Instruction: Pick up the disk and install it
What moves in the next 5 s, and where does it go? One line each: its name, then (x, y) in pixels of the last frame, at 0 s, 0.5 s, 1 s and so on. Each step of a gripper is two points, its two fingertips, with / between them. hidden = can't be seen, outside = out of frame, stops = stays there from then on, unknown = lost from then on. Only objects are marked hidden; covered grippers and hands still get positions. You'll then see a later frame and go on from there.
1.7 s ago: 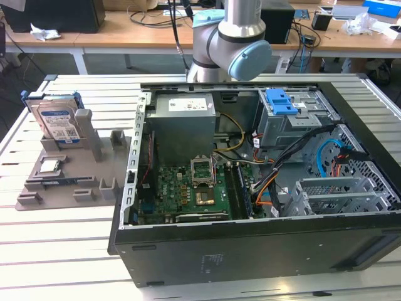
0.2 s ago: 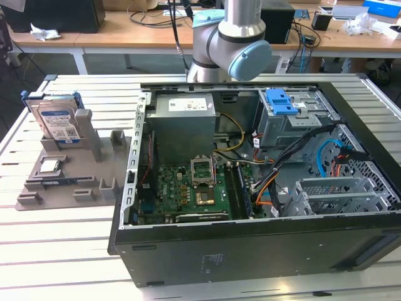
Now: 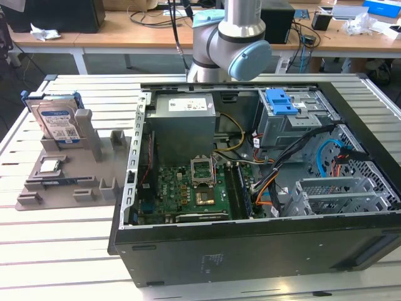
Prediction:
black robot gripper: (0, 75)/(18, 66) (0, 76)/(18, 66) (0, 76)/(18, 67) (1, 78)/(19, 68) (3, 79)/(21, 70) (4, 81)/(22, 71) (7, 82)/(24, 72) (9, 84)/(26, 74) (12, 86)/(28, 75) (18, 90)/(33, 79) (23, 95)/(38, 83)

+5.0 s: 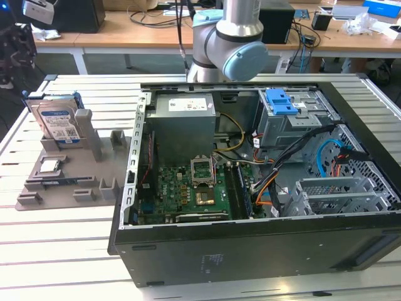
black robot gripper: (23, 95)/(38, 83) (27, 99)/(42, 88) (31, 105)/(45, 93) (35, 110)/(49, 98) (38, 115)/(51, 103) (41, 118)/(53, 107) (43, 119)/(53, 109) (44, 118)/(52, 110) stops

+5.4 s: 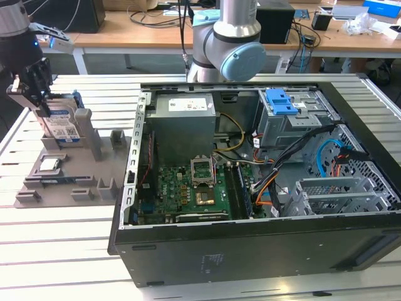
hard disk in blue caddy: (58, 119) (57, 116) (56, 113) (55, 110) (54, 107) (53, 104) (50, 100) (49, 96) (47, 91) (46, 87) (44, 81)
black robot gripper: (45, 117)/(50, 111) (44, 115)/(49, 109) (42, 112)/(47, 106) (41, 109)/(46, 103) (39, 106)/(44, 100) (37, 102)/(43, 96) (34, 97)/(39, 91) (31, 92)/(36, 86) (28, 87)/(34, 80) (26, 82)/(31, 75) (22, 76)/(28, 69)

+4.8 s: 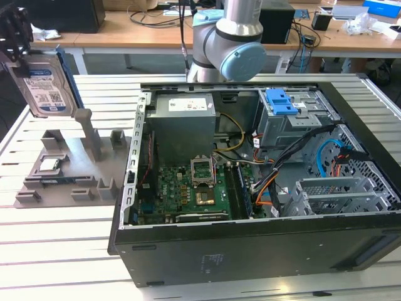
hard disk in blue caddy: (44, 83) (43, 78) (40, 72) (38, 66) (35, 60) (33, 53) (31, 47) (28, 39) (24, 33) (22, 28) (20, 22)
black robot gripper: (23, 78)/(29, 71) (20, 72)/(25, 65) (16, 65)/(22, 59) (13, 59)/(19, 53) (9, 52)/(15, 46) (5, 45)/(12, 39) (2, 38)/(9, 33) outside outside outside outside

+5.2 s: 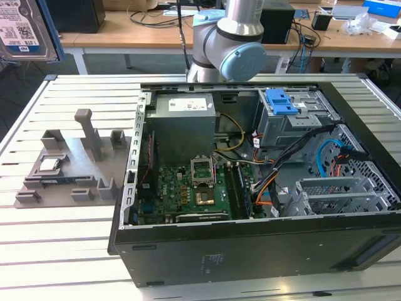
hard disk in blue caddy: (19, 20) (18, 17) (18, 14) (18, 11) (21, 10) (27, 10) (33, 10) (45, 10) (63, 10) (83, 10) (102, 10)

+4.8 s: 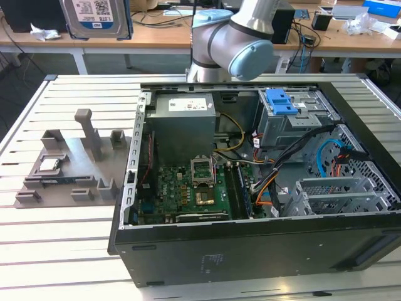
hard disk in blue caddy: (95, 10) (112, 10) (130, 10) (147, 10) (164, 10) (181, 10) (199, 10) (215, 10) (229, 10) (241, 10) (254, 10)

